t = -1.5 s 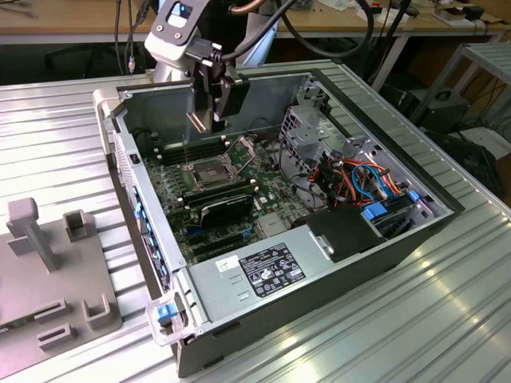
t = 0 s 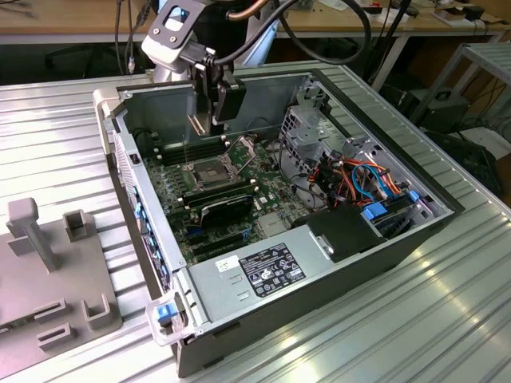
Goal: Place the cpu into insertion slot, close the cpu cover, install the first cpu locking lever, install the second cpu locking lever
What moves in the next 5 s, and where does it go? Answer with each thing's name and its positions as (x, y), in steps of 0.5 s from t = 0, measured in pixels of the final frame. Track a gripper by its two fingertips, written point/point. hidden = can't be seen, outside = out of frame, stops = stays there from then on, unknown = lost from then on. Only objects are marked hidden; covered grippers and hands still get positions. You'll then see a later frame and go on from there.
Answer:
square metal cpu chip: (205, 119) (207, 121) (208, 122) (208, 123) (208, 125) (208, 127) (208, 128) (207, 130) (207, 131) stops
gripper: (216, 135)/(204, 116) (218, 136)/(207, 117) (218, 137)/(207, 118) (218, 138)/(207, 119) (218, 139)/(207, 120) (217, 140)/(207, 121) (217, 142)/(207, 123) (217, 143)/(207, 124) (217, 144)/(206, 125) stops

